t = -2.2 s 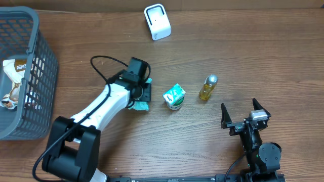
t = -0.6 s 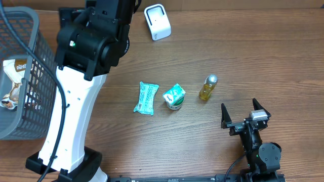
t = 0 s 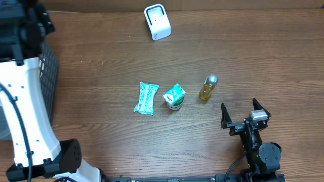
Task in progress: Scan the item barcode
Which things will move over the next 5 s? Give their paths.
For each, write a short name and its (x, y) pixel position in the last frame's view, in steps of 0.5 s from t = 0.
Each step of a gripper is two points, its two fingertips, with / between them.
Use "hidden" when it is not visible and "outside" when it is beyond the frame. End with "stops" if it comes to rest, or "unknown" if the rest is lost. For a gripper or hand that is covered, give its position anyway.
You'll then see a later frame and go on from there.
beige and brown snack pouch: hidden (17, 84) (17, 84) (17, 82) (15, 74) (13, 62) (10, 50) (32, 52) (71, 62) (110, 73) (115, 87)
robot's left gripper: outside/(31, 21) outside outside/(2, 50) (12, 84)/(34, 72) (19, 88)/(39, 78) (23, 88)/(37, 80) (17, 67)/(17, 67) outside (46, 29)/(46, 29) (111, 64)/(111, 64) (113, 90)/(118, 88)

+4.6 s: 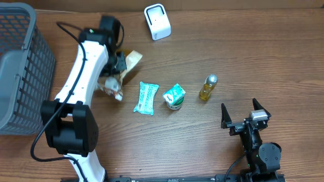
beige and brown snack pouch: (117, 75) (115, 90) stops
robot's left gripper: (113, 73)/(113, 73) (113, 90)/(119, 88) (105, 69)/(121, 64) (84, 66)/(110, 60) (74, 68)/(100, 61) stops
robot's right gripper: (224, 104)/(252, 99) (224, 104)/(252, 99) (224, 104)/(252, 99) (224, 104)/(252, 99) (224, 104)/(252, 99) (224, 104)/(252, 99) (224, 104)/(252, 99) (224, 104)/(252, 99) (225, 104)/(252, 99) (218, 108)/(243, 101) (236, 99)/(267, 91)

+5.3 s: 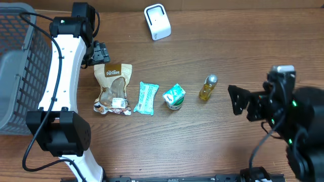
robot's right gripper: (231, 87)/(261, 84) (221, 80)/(249, 79) (232, 79)/(262, 76) (231, 80)/(261, 77) (230, 80)/(260, 77) (223, 75)/(251, 74) (217, 61)/(243, 61) (213, 60)/(239, 59) (199, 72)/(218, 68) (188, 83)/(206, 80) (173, 93)/(196, 89)

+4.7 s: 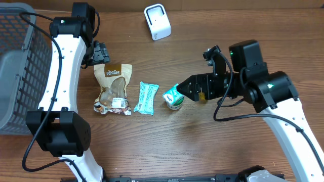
robot's right gripper: (179, 89)/(199, 85) (174, 91)/(198, 89) (167, 94)/(192, 93) (169, 86)/(185, 85) (169, 83)/(187, 82) (168, 82)/(193, 81) (168, 82)/(193, 81) (168, 82)/(193, 81) (168, 82)/(194, 81) (183, 79)/(208, 80) (179, 79)/(204, 79)

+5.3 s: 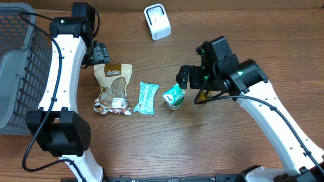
robot's right gripper: (179, 79)/(204, 80) (173, 86)/(198, 85) (173, 86)/(198, 85) (173, 86)/(198, 85) (173, 86)/(198, 85) (170, 81)/(194, 80) (167, 94)/(181, 97) (173, 96)/(183, 101) (177, 94)/(185, 99) (177, 95)/(184, 100) (178, 99)/(179, 99)

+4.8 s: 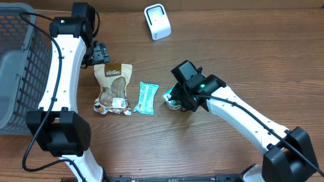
small teal tissue pack: (174, 94) (174, 106) (175, 119) (176, 124) stops
robot's right gripper: (176, 96)/(181, 100) (170, 98)/(170, 98) (150, 102)/(167, 101) (161, 92)/(183, 92) (163, 99)/(187, 101) (163, 99)/(187, 100) (165, 100)/(186, 102) (170, 98)/(183, 98) (172, 102)/(185, 96) (165, 100)/(187, 91) (165, 96)/(189, 92)

